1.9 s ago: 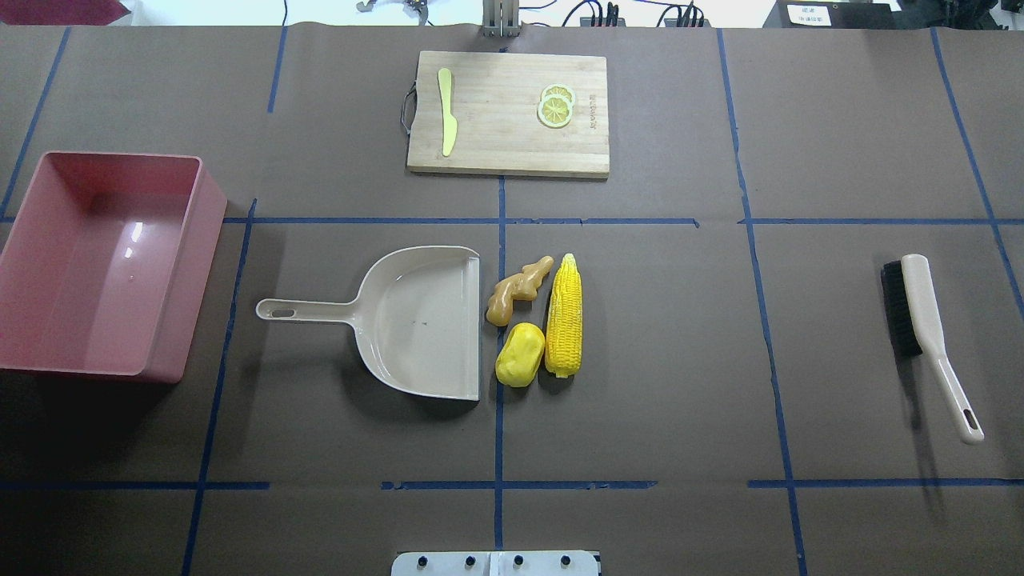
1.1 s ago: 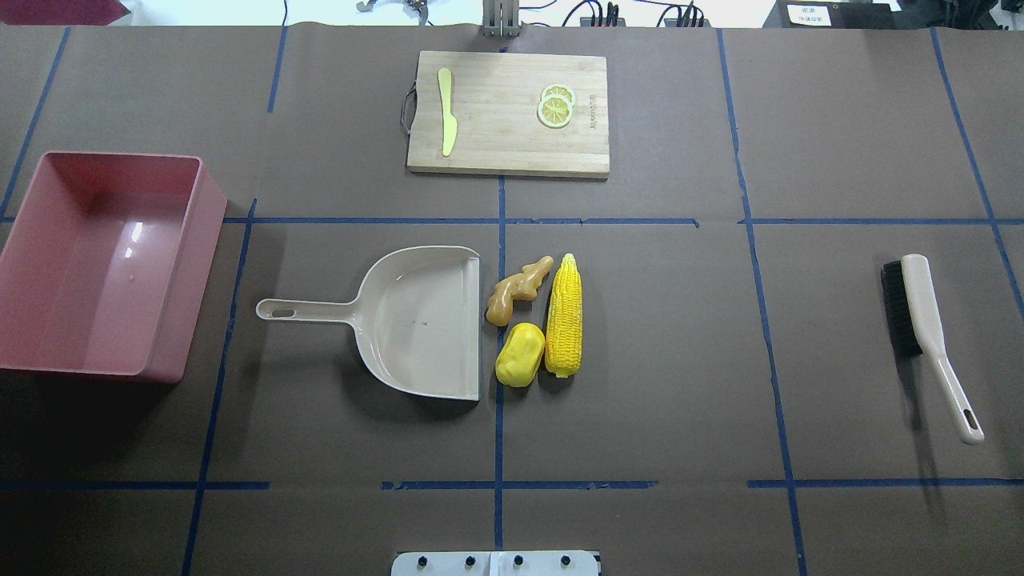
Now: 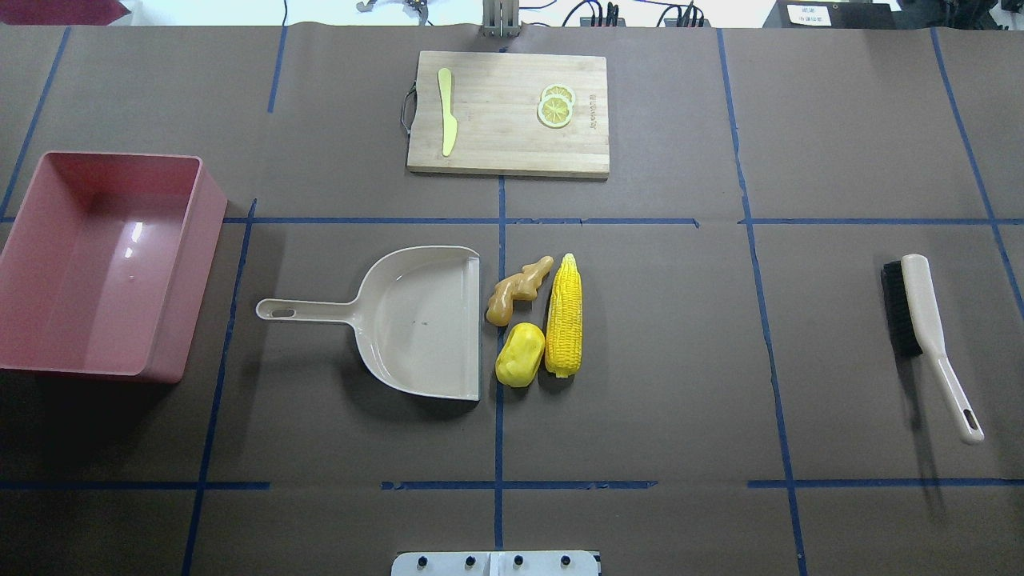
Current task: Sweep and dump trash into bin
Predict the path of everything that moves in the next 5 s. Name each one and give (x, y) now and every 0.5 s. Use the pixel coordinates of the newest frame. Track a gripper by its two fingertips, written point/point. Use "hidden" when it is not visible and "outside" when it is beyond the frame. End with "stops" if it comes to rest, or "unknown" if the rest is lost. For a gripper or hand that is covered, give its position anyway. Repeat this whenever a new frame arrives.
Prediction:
robot's left gripper: outside outside (54, 139)/(95, 185) (184, 159)/(219, 208) (237, 189)/(263, 243) (264, 206)/(280, 264) (268, 206)/(282, 265) (268, 206)/(282, 265) (266, 206)/(281, 264) (264, 200)/(280, 259) (275, 219)/(290, 279)
robot's right gripper: outside outside outside outside (998, 272)/outside (967, 324)/outside (908, 349)/(968, 362) (904, 371)/(965, 383) (909, 376)/(972, 388) (921, 386)/(943, 390) (918, 384)/(935, 387)

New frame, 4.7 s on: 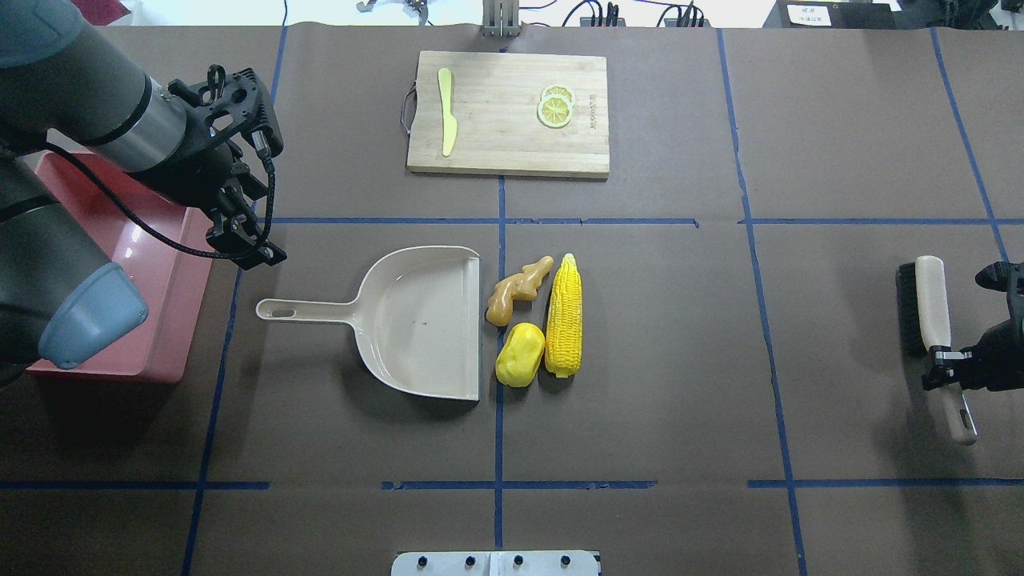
beige dustpan: (400, 320) (400, 320) (400, 320) (400, 320) (400, 320) (400, 320) (400, 320) (398, 312) (395, 298) stops
white brush with black bristles: (933, 334) (931, 327) (930, 319) (927, 312) (921, 307) (902, 302) (846, 290) (826, 287) (814, 292) (802, 297) (786, 303)
robot's left gripper: (265, 201)/(280, 260) (285, 230)/(298, 291) (303, 263)/(308, 326) (311, 278)/(309, 340) (306, 272)/(302, 332) (305, 273)/(302, 331) (314, 284)/(310, 342) (319, 291)/(316, 341) (309, 287)/(308, 308) stops
robot's right gripper: (922, 387)/(940, 390) (916, 381)/(933, 384) (918, 371)/(935, 374) (906, 366)/(924, 370) (908, 362)/(927, 367) (887, 357)/(906, 362) (831, 344)/(851, 348) (811, 343)/(832, 346) (801, 346)/(822, 349) (792, 345)/(812, 348) (774, 360)/(794, 362)

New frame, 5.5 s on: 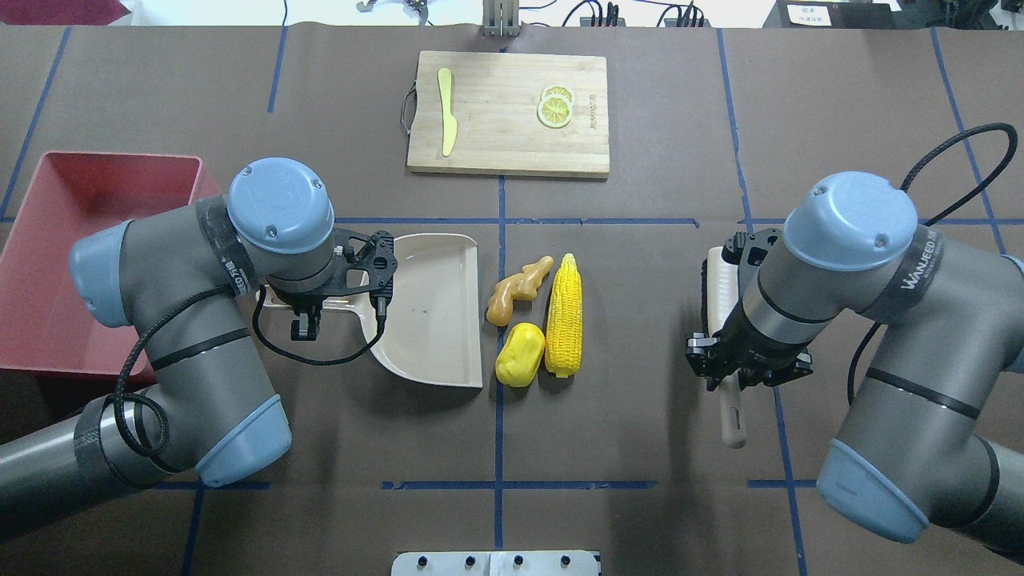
beige dustpan: (402, 309) (405, 315) (406, 317) (406, 315) (409, 317) (412, 317) (413, 318) (419, 316) (431, 308) (437, 298) (439, 291)
white brush with black bristles: (723, 334) (687, 340) (645, 344) (595, 344) (550, 338) (500, 333) (474, 333) (483, 324) (511, 303) (543, 274) (586, 250)
yellow corn cob: (563, 317) (563, 317) (563, 317) (563, 317) (526, 317) (476, 317) (451, 318) (456, 316) (471, 308) (474, 296) (472, 288)
lumpy yellow potato: (520, 355) (520, 355) (520, 355) (520, 355) (486, 355) (436, 351) (412, 346) (417, 343) (429, 335) (432, 326) (431, 318)
tan ginger root: (518, 290) (518, 290) (518, 290) (518, 290) (499, 281) (464, 277) (437, 276) (442, 272) (452, 265) (451, 257) (446, 251)
robot's left gripper: (314, 296)/(313, 317) (318, 305)/(316, 327) (317, 303)/(316, 325) (317, 301)/(316, 323) (320, 307)/(318, 328) (322, 304)/(321, 326) (325, 307)/(323, 329) (328, 309)/(326, 331) (350, 301)/(349, 322) stops
robot's right gripper: (710, 388)/(731, 390) (674, 392)/(693, 394) (632, 401)/(651, 402) (584, 400)/(603, 400) (541, 394)/(559, 394) (490, 386)/(508, 387) (463, 386)/(481, 388) (469, 377)/(488, 378) (501, 359)/(520, 361) (526, 326)/(545, 330) (572, 306)/(592, 310)

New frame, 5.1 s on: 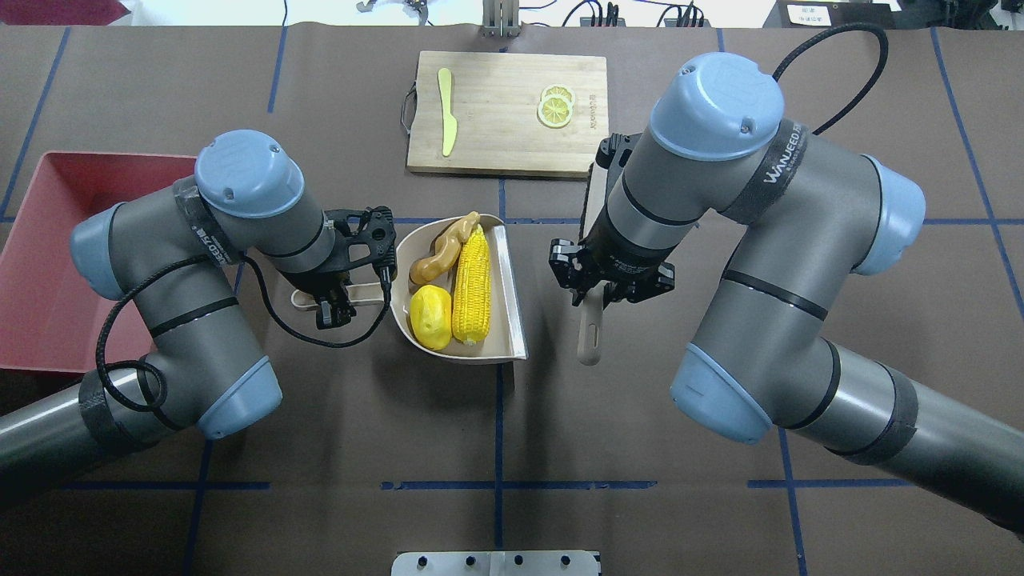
beige dustpan: (440, 290) (447, 262) (419, 232) (342, 209) (216, 186) (73, 149) (2, 130) (1, 133) (0, 136) hidden hidden
white brush with black bristles: (595, 245) (656, 239) (727, 243) (804, 247) (883, 250) (920, 262) (930, 277) (936, 297) (940, 313) stops
yellow corn cob: (472, 286) (478, 258) (451, 227) (375, 202) (252, 176) (107, 139) (34, 117) hidden hidden hidden (157, 294)
lumpy yellow potato: (430, 317) (435, 292) (406, 266) (325, 245) (198, 223) (65, 187) (0, 166) hidden hidden hidden (50, 256)
tan ginger root: (445, 250) (448, 222) (417, 192) (339, 166) (214, 142) (71, 103) (0, 80) hidden hidden hidden (138, 277)
robot's left gripper: (349, 294)/(350, 315) (354, 275)/(355, 295) (331, 256)/(334, 277) (241, 246)/(245, 268) (91, 235)/(95, 259) outside outside outside outside outside outside
robot's right gripper: (577, 304)/(596, 308) (636, 301)/(656, 304) (718, 315)/(739, 317) (793, 314)/(815, 314) (894, 319)/(915, 317) (922, 331)/(943, 328) (927, 337)/(948, 335) (928, 350)/(948, 348) (939, 376)/(957, 376) stops

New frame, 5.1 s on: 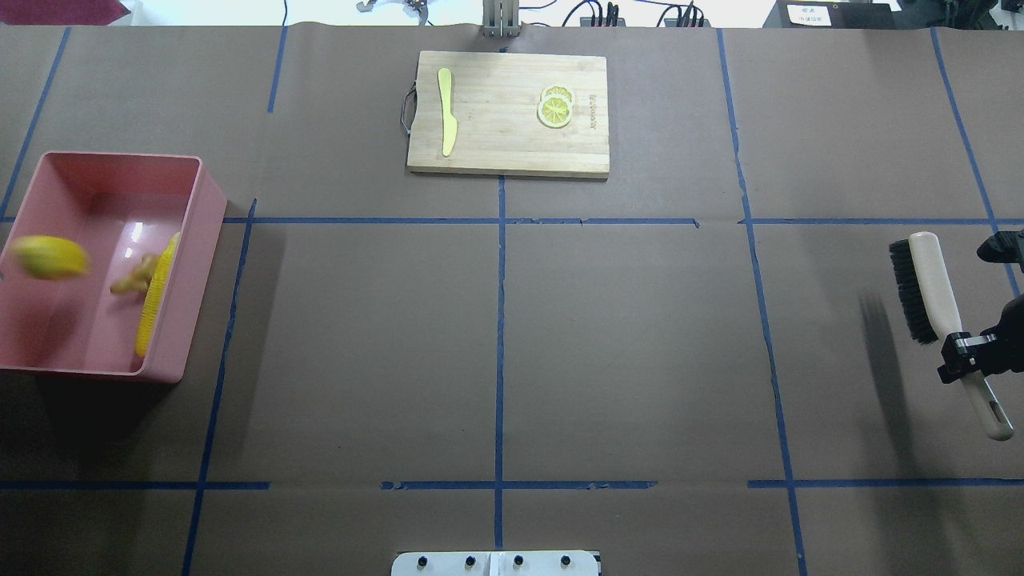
beige dustpan: hidden hidden hidden hidden (0, 169) (0, 141) (11, 116) (62, 102) (200, 170) (314, 210) (366, 244)
white brush with black bristles: (942, 318) (944, 321) (939, 326) (933, 330) (928, 334) (927, 335) (922, 338) (913, 339) stops
lumpy yellow potato: (50, 256) (110, 270) (116, 272) (116, 272) (115, 272) (115, 272) (115, 272) (115, 272) (115, 272) (115, 272) hidden
tan ginger root: (138, 277) (164, 243) (167, 241) (168, 241) (168, 242) (168, 242) (168, 242) (168, 242) (168, 242) (168, 242) hidden
robot's left gripper: outside outside outside outside outside outside outside outside (57, 200)/(63, 229) (220, 231)/(221, 256) (274, 232)/(274, 254)
robot's right gripper: (940, 380)/(958, 380) (942, 382)/(961, 382) (948, 395)/(966, 395) (936, 397)/(954, 397) (929, 392)/(947, 393) (929, 393)/(947, 394) (923, 392)/(955, 394) (914, 376)/(976, 379) (946, 319)/(1010, 327) (963, 271)/outside (963, 235)/outside

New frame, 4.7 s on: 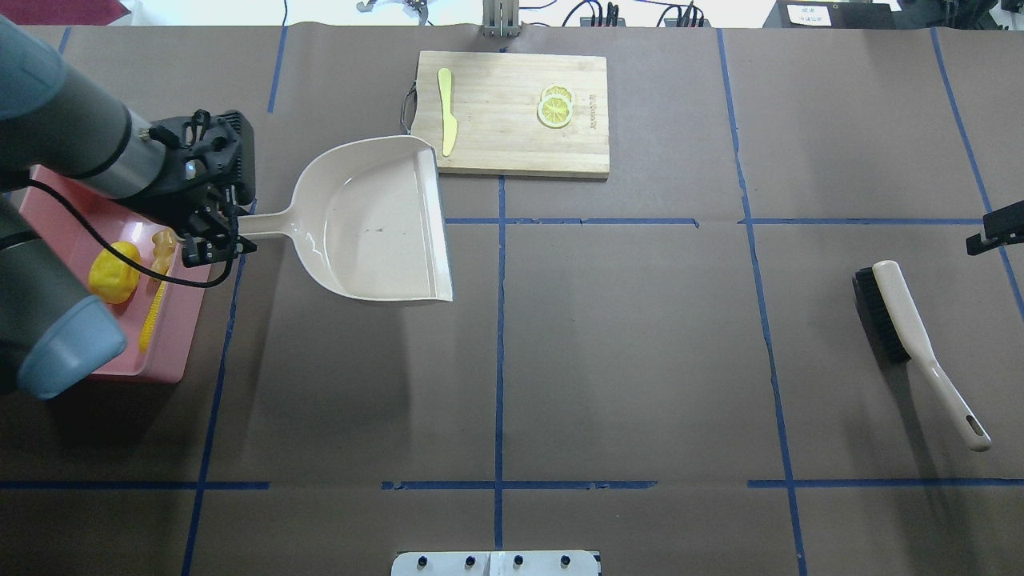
beige dustpan: (350, 219) (376, 259) (400, 296) stops
robot's left gripper: (249, 227)/(249, 250) (290, 250)/(288, 272) (318, 280)/(314, 301) (320, 284)/(317, 305) (313, 282)/(310, 304) (311, 275)/(307, 310) (286, 251)/(286, 316) (177, 195)/(188, 265) (103, 219)/(125, 281) outside/(42, 227) outside
robot's right gripper: (965, 252)/outside (960, 231)/(1022, 243) (961, 228)/outside (969, 222)/outside (973, 219)/outside (974, 218)/outside (979, 214)/outside (990, 206)/outside outside outside outside

